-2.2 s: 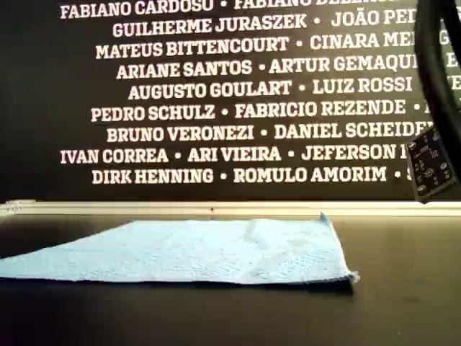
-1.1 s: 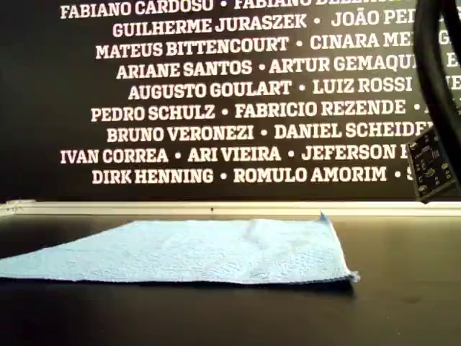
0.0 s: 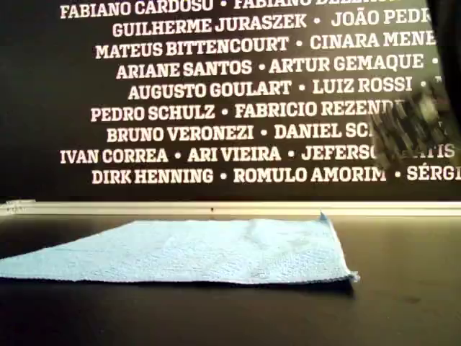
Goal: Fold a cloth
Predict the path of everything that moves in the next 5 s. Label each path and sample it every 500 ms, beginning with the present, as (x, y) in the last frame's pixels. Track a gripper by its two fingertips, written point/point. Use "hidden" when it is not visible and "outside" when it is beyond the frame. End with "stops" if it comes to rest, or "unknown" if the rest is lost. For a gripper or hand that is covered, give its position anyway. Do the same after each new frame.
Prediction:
light blue cloth: (196, 252) (196, 252) (196, 252) (196, 252) (196, 252) (196, 252) (196, 252) (196, 252) (196, 252) (194, 249) (187, 248)
left gripper: outside outside outside outside outside (0, 278)/(9, 231) (9, 276)/(34, 233) (11, 275)/(31, 248) (8, 275)/(14, 264) outside outside
right gripper: outside outside (406, 282)/(392, 258) (370, 285)/(352, 252) (355, 287)/(337, 253) (345, 283)/(328, 250) (344, 282)/(326, 249) (344, 281)/(328, 257) (344, 281)/(335, 270) (344, 256)/(338, 248) (345, 239)/(340, 231)

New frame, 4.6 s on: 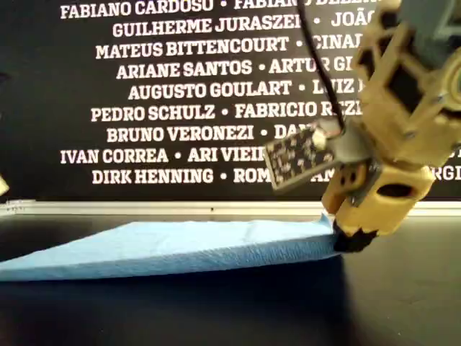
light blue cloth: (193, 249) (186, 248) (187, 239) (186, 229) (194, 226) (201, 220) (202, 226) (198, 235) stops
left gripper: outside outside (53, 230)/(58, 218) (67, 195)/(71, 190) (86, 197)/(90, 193) (97, 195)/(102, 192) (103, 204)/(108, 199) (105, 205)/(113, 190) (97, 149)/(102, 138) outside outside
right gripper: (344, 250)/(339, 242) (346, 236)/(340, 228) (318, 203)/(313, 197) (303, 195)/(299, 190) (309, 187)/(305, 184) (313, 171)/(309, 167) (316, 192)/(311, 188) (319, 183)/(306, 177) (344, 99)/(331, 92) outside outside

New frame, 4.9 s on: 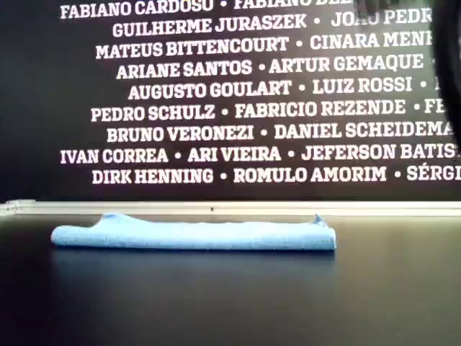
left gripper: outside outside outside outside (0, 258)/(3, 224) (20, 254)/(30, 219) (41, 251)/(58, 215) (48, 250)/(64, 213) (61, 247)/(74, 210) (63, 247)/(76, 213) (64, 247)/(72, 228)
right gripper: outside outside (454, 173)/(439, 164) (446, 216)/(431, 193) (418, 242)/(401, 205) (384, 249)/(368, 214) (349, 251)/(336, 222) (326, 246)/(315, 218) (325, 253)/(312, 224) (321, 252)/(309, 226) (322, 252)/(314, 236)

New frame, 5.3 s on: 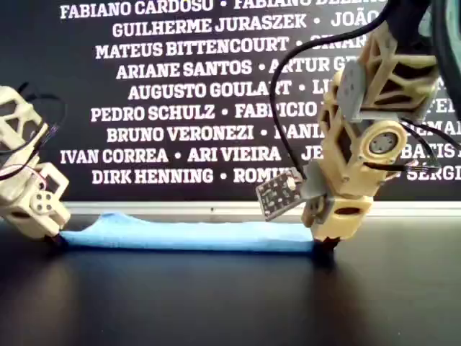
light blue cloth: (198, 236) (196, 236) (191, 231) (187, 236) (182, 241) (179, 248) (182, 255) (185, 259) (189, 263) stops
left gripper: (65, 247)/(68, 239) (61, 245)/(64, 238) (42, 231)/(47, 222) (14, 244)/(18, 235) outside outside outside outside outside outside outside
right gripper: (321, 252)/(316, 244) (322, 252)/(317, 244) (324, 223)/(319, 217) (340, 220)/(335, 213) (351, 217)/(346, 210) (360, 225)/(354, 218) (371, 229)/(362, 218) (380, 205)/(366, 191) (388, 182)/(370, 163) outside outside

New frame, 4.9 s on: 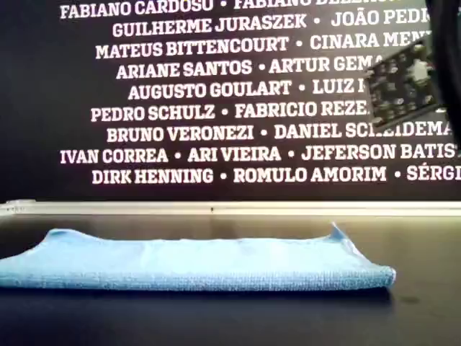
light blue cloth: (189, 263) (189, 263) (189, 263) (189, 263) (189, 263) (189, 263) (187, 262) (181, 260) (155, 252) (133, 249) (111, 246)
right gripper: outside (429, 259)/(410, 227) (427, 268)/(406, 226) (414, 276)/(392, 231) (395, 283)/(371, 241) (375, 290)/(351, 251) (357, 274)/(351, 264) (334, 245)/(329, 236) (245, 164)/(239, 156) (166, 163)/(159, 155) (94, 175)/(86, 167)

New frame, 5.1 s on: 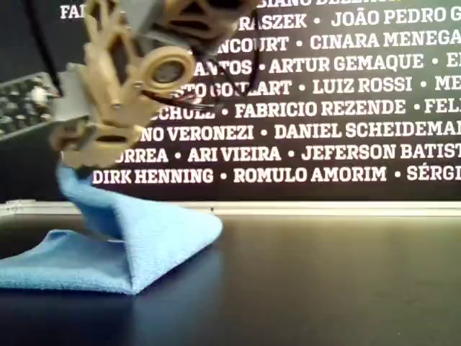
light blue cloth: (107, 245) (102, 249) (97, 254) (96, 257) stops
right gripper: (80, 177)/(72, 169) (61, 194)/(49, 185) (41, 210)/(26, 201) (65, 206)/(50, 198) (209, 140)/(199, 132) (343, 73)/(334, 64) (434, 44)/(424, 35) outside outside outside outside

